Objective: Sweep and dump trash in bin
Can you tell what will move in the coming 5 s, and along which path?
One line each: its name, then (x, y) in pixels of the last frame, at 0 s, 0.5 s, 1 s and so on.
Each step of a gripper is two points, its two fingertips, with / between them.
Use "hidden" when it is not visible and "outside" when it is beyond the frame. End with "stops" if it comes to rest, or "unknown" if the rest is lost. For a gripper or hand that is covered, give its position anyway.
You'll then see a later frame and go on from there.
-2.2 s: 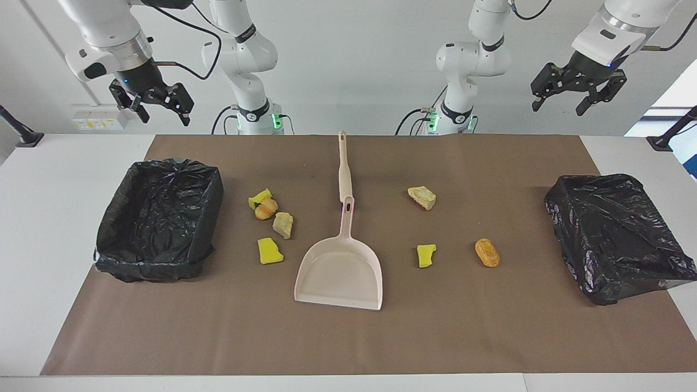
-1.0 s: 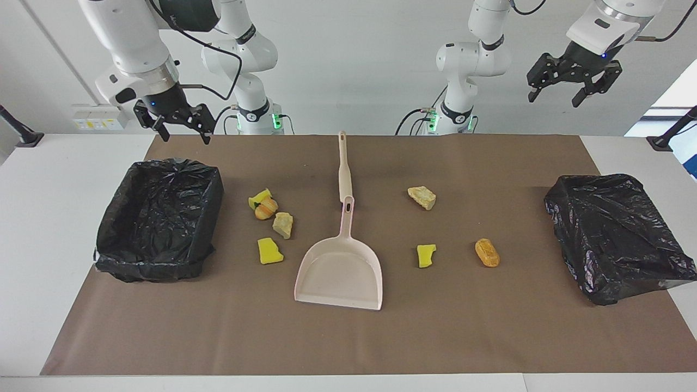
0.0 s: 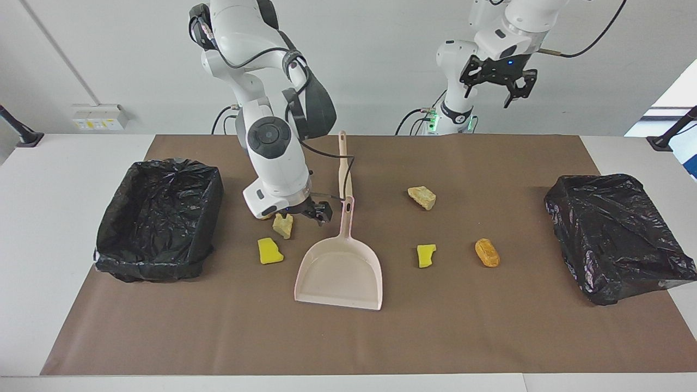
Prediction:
pale pink dustpan: (340, 268) (340, 268) (340, 268) (340, 268) (338, 268) (333, 270) (318, 267) (311, 251) (329, 235) (354, 225) (355, 225)
beige hand brush with black bristles: (344, 169) hidden hidden hidden hidden hidden (393, 170) (421, 180) (442, 207) (438, 251) (424, 261)
tan bread wedge: (423, 197) (423, 197) (423, 197) (423, 197) (423, 197) (423, 197) (423, 197) (447, 203) (458, 207) stops
robot's left gripper: (468, 96)/(505, 105) (393, 120)/(423, 125) (346, 138)/(373, 142) (332, 152)/(357, 155) (339, 158)/(350, 159) (355, 154)/(362, 154) (385, 147)/(392, 145) (410, 162)/(417, 160) (431, 183)/(438, 180) (416, 232)/(423, 230) (404, 241)/(411, 238)
robot's right gripper: (286, 216)/(319, 223) (326, 218)/(357, 222) (330, 222)/(360, 226) (334, 215)/(363, 219) (338, 217)/(357, 219) (339, 219)/(349, 220) (307, 211)/(318, 210) (269, 204)/(279, 198) (275, 210)/(281, 202) (306, 207)/(310, 199) (307, 210)/(310, 202)

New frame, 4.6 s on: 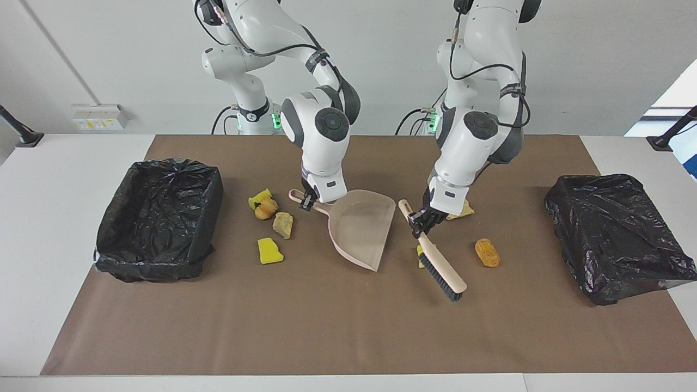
pale pink dustpan: (357, 224) (356, 225) (361, 217) (365, 211) stops
beige hand brush with black bristles: (437, 257) (424, 258) (431, 222) (444, 190) (481, 184) (454, 191) (428, 197) (397, 192) (405, 194) (465, 217) (504, 239)
tan bread wedge: (460, 208) (460, 208) (460, 208) (460, 208) (457, 208) (434, 207) (411, 205) (379, 197) (368, 193) stops
yellow sponge piece: (426, 255) (428, 251) (431, 235) (434, 222) (434, 222) (420, 222) (406, 221) (379, 214) (367, 211) stops
robot's left gripper: (415, 237)/(422, 234) (403, 237)/(409, 234) (407, 199)/(414, 196) (429, 173)/(436, 170) (468, 166)/(475, 163) (458, 177)/(465, 176) (431, 182)/(438, 182) (393, 169)/(400, 170) (393, 167)/(401, 167) (459, 189)/(467, 190) (517, 218)/(526, 219)
robot's right gripper: (307, 208)/(311, 200) (307, 210)/(310, 202) (306, 209)/(310, 201) (319, 193)/(323, 185) stops

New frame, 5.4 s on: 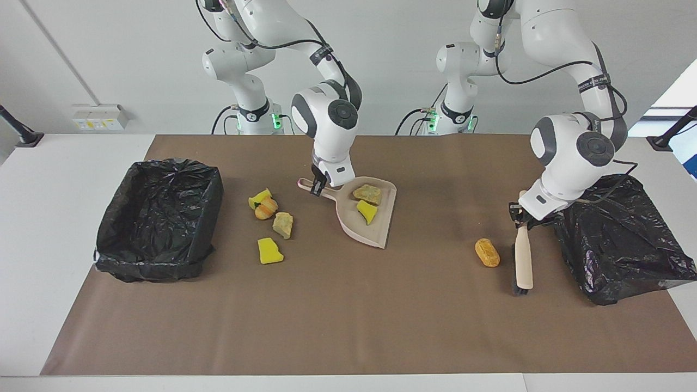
pale pink dustpan: (363, 208) (363, 208) (363, 208) (363, 208) (346, 205) (318, 201) (236, 190) (158, 176) (137, 178) (117, 181) (99, 183)
beige hand brush with black bristles: (523, 254) (475, 242) (416, 216) (395, 200) (401, 182) (406, 161) (379, 148) (373, 145) stops
tan bread wedge: (368, 194) (368, 194) (368, 194) (365, 192) (349, 188) (324, 182) (246, 170) (171, 157) (157, 162) (143, 167) (134, 173)
yellow sponge piece: (367, 211) (367, 211) (367, 211) (357, 208) (334, 204) (306, 199) (222, 188) (145, 174) (129, 177) (112, 180) (101, 184)
oblong orange bread roll: (487, 253) (460, 241) (404, 221) (375, 212) (353, 208) (327, 204) (242, 194) (165, 180) (149, 184) (133, 187) (124, 193)
robot's left gripper: (517, 226)/(526, 227) (478, 214)/(486, 216) (416, 191)/(424, 194) (395, 177)/(402, 179) (411, 153)/(419, 156) (404, 136)/(412, 137) (372, 130)/(379, 130) (367, 130)/(379, 130) (365, 142)/(391, 141) (413, 143)/(444, 145) (474, 118)/(511, 121)
robot's right gripper: (316, 195)/(319, 188) (315, 195)/(319, 188) (315, 195)/(319, 188) (315, 195)/(318, 188) (313, 194)/(316, 187) (266, 182)/(271, 174) (176, 170)/(183, 162) (90, 155)/(98, 146) (43, 156)/(51, 148) (28, 163)/(34, 153) (26, 165)/(31, 155)

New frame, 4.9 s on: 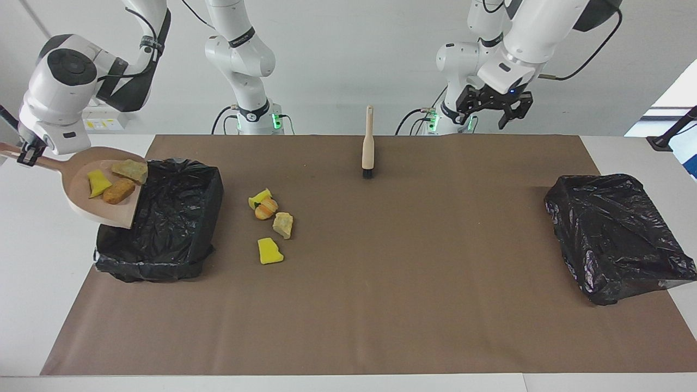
pale pink dustpan: (99, 183) (96, 181) (90, 176) (89, 169) (89, 174) (96, 175) (128, 180) (193, 203) (265, 218) (332, 233) (364, 244)
tan bread wedge: (131, 171) (153, 185) (148, 186) (148, 186) (148, 186) (148, 186) hidden (148, 186) stops
yellow sponge piece: (98, 183) (117, 189) (120, 187) (121, 178) (128, 192) (136, 209) hidden (136, 209) stops
oblong orange bread roll: (119, 191) (152, 209) (158, 206) (158, 206) (158, 206) (158, 206) (158, 206) hidden (158, 206) stops
robot's left gripper: (466, 122)/(502, 125) (496, 105)/(535, 109) (499, 108)/(537, 111) (516, 110)/(555, 114) stops
robot's right gripper: (26, 164)/(31, 155) (24, 165)/(28, 155) (15, 155)/(19, 145) (14, 146)/(19, 136) (15, 147)/(20, 137) (17, 144)/(23, 134) (60, 141)/(70, 134) (153, 153)/(165, 149) (247, 164)/(259, 163) (332, 179)/(343, 180) (375, 200)/(384, 201)

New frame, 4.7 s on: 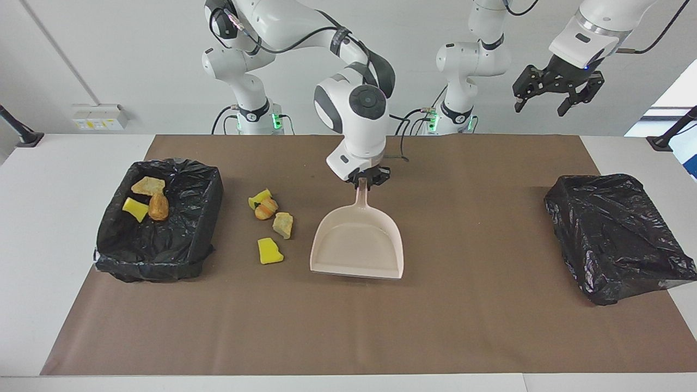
pale pink dustpan: (357, 238) (369, 248) (377, 255) stops
robot's left gripper: (519, 110)/(559, 113) (519, 110)/(559, 113) (519, 110)/(559, 113) (519, 110)/(559, 113) (519, 110)/(559, 113) (515, 110)/(554, 112) (474, 137)/(514, 142) (404, 179)/(437, 185) (377, 212)/(407, 217) (361, 213)/(390, 218) (361, 218)/(388, 222)
robot's right gripper: (360, 189)/(370, 189) (375, 204)/(385, 206) (373, 207)/(383, 207) (366, 202)/(389, 203) (342, 162)/(374, 164) (351, 129)/(380, 130) (354, 120)/(379, 124) (356, 119)/(380, 123) (359, 116)/(382, 119) (358, 120)/(381, 123) (365, 122)/(375, 123)

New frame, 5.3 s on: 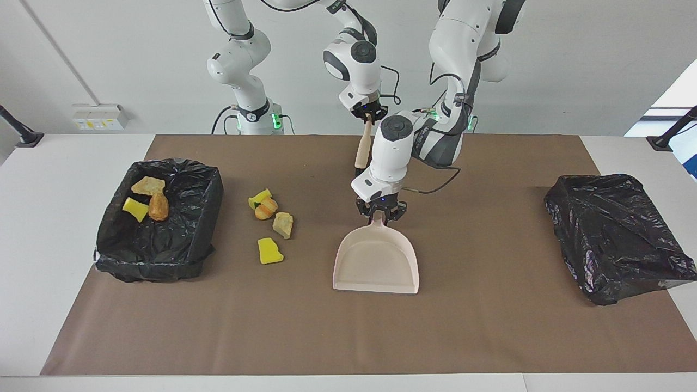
pale pink dustpan: (376, 256) (376, 253) (381, 237) (381, 225) (380, 212) (380, 204) stops
beige hand brush with black bristles: (364, 145) (345, 147) (296, 156) (250, 187) (255, 195) (288, 196) (325, 191) (300, 194) (255, 222) (269, 231) (315, 209)
yellow sponge piece: (259, 198) (259, 198) (259, 198) (259, 198) (263, 198) (292, 194) (334, 195) (314, 208) (309, 211) (313, 210) (329, 204)
small round bread bun: (266, 209) (266, 209) (266, 209) (266, 209) (270, 209) (300, 207) (340, 209) (336, 211) stops
tan bread chunk: (283, 224) (283, 224) (283, 224) (283, 224) (285, 224) (305, 225) (345, 227) (354, 230) stops
yellow sponge piece: (269, 252) (269, 252) (269, 252) (269, 252) (269, 252) (269, 252) (269, 252) (269, 252) (269, 251) (281, 245) (327, 220)
robot's left gripper: (369, 222)/(385, 225) (376, 220)/(386, 221) (397, 204)/(406, 208) (408, 203)/(414, 211) (408, 193)/(412, 201) stops
robot's right gripper: (367, 123)/(373, 123) (349, 121)/(356, 123) (297, 125)/(305, 127) (240, 156)/(248, 157) (247, 163)/(255, 163) (281, 166)/(289, 166) (327, 160)/(334, 158) (293, 160)/(301, 159) (244, 191)/(253, 190) (251, 201)/(259, 200) (311, 175)/(318, 173)

